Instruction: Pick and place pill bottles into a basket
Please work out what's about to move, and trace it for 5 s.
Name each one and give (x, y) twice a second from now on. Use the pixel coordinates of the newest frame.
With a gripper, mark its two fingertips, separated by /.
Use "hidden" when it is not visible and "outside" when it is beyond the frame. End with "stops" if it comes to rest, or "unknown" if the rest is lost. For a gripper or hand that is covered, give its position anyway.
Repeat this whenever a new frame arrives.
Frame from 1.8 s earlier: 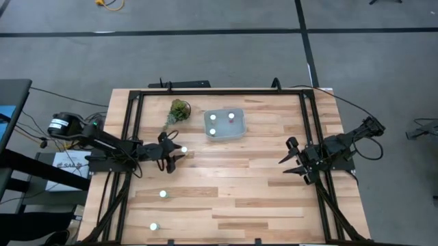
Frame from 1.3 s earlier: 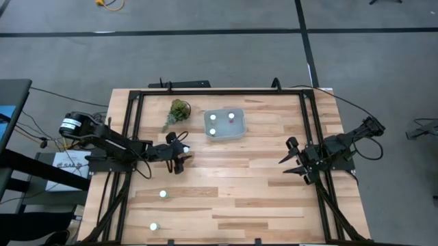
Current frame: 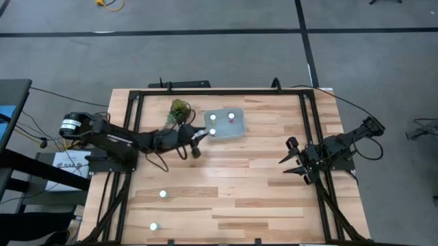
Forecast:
yellow pill bottle with white cap: (201, 134) (217, 126) (227, 121) (226, 122) (226, 124) (227, 126) stops
robot's left gripper: (207, 128)/(209, 131) (225, 121)/(226, 124) (232, 116)/(233, 119) (230, 117)/(231, 121) (230, 120)/(232, 123) (231, 120)/(233, 123) (231, 120)/(233, 124) (231, 121)/(234, 126) (232, 120)/(235, 127) (226, 115)/(228, 123) (201, 139)/(203, 148)

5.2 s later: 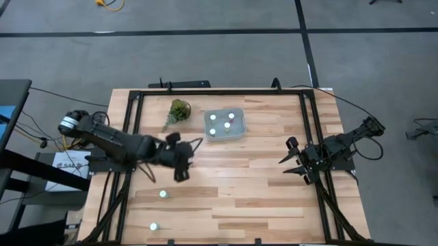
robot's left gripper: (190, 153)/(192, 162) (173, 181)/(175, 189) (168, 190)/(171, 198) (162, 188)/(166, 196) (163, 188)/(167, 196) (160, 187)/(164, 195) (159, 188)/(163, 196) (162, 189)/(164, 194) (173, 180)/(175, 184) (197, 149)/(200, 154) (214, 128)/(217, 132)

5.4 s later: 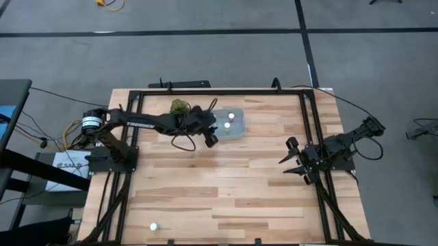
robot's left gripper: (215, 123)/(217, 127) (214, 119)/(216, 123) (215, 122)/(217, 126) (219, 126)/(220, 130) (219, 132)/(220, 135) (217, 133)/(218, 136) (219, 130)/(220, 135) (220, 129)/(221, 135) (220, 127)/(221, 133) (219, 116)/(221, 123) (218, 130)/(219, 137)

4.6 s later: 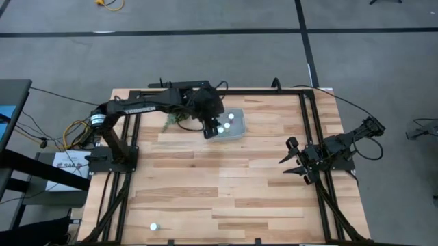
robot's left gripper: (219, 117)/(221, 124) (213, 135)/(215, 142) (191, 158)/(194, 165) (193, 158)/(196, 165) (189, 165)/(192, 174) (171, 184)/(174, 191) (160, 210)/(163, 216) (155, 222)/(159, 228) stops

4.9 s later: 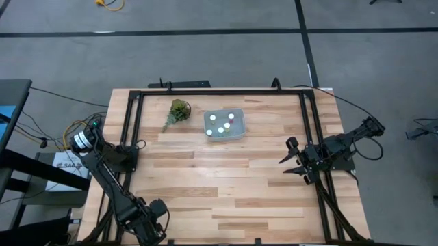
robot's left gripper: (152, 222)/(157, 230) (152, 223)/(158, 231) (154, 223)/(157, 228) (159, 214)/(163, 218) (178, 191)/(181, 195) (204, 146)/(207, 150) (227, 122)/(229, 126) (233, 122)/(235, 127) stops

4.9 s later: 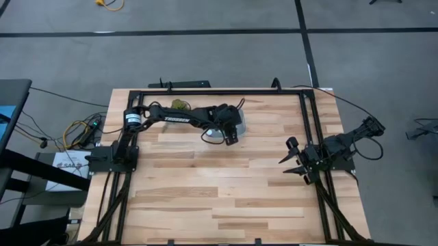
robot's left gripper: (235, 124)/(236, 128) (236, 125)/(237, 130) (235, 124)/(237, 130) (244, 122)/(245, 128) (251, 113)/(251, 120) (249, 118)/(249, 125) (212, 123)/(213, 127) (182, 130)/(182, 134) (167, 132)/(166, 136) (161, 132)/(161, 136) (160, 133)/(160, 137)

